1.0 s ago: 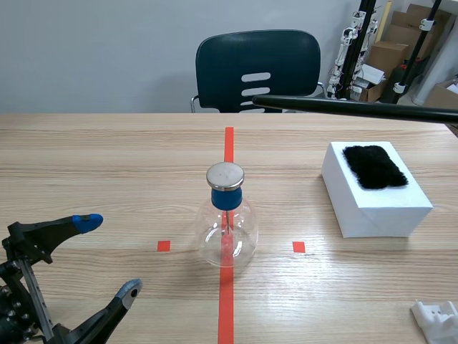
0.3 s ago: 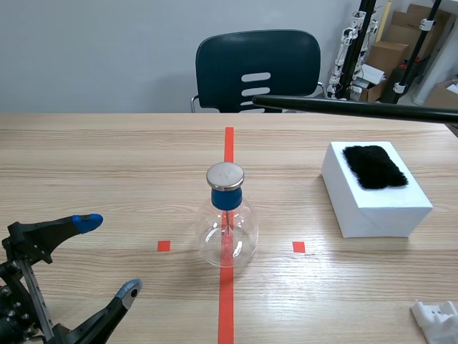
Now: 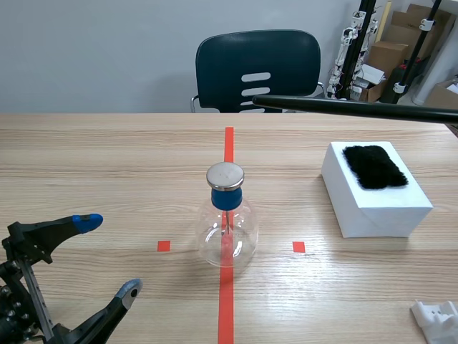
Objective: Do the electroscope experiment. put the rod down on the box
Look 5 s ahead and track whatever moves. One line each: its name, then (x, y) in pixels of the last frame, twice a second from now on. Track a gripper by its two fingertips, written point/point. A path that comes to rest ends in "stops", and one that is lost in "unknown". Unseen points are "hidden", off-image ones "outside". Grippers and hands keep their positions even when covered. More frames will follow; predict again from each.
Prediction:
black rubber rod: (369, 110) (372, 105) (359, 228) (354, 279) (343, 268) (330, 309) (323, 333) (321, 338) (318, 343) (314, 343) (309, 343)
robot's right gripper: outside outside outside outside (439, 287)/(438, 275) (426, 309)/(425, 297) (427, 341)/(423, 329) outside/(412, 342) outside outside outside

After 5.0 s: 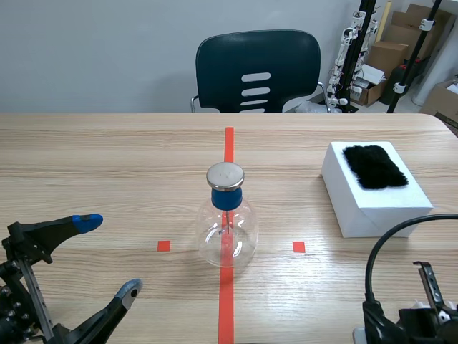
robot's right gripper: outside outside/(392, 337) outside/(379, 321) outside/(377, 306) outside/(378, 271) (347, 325)/(377, 247) stops

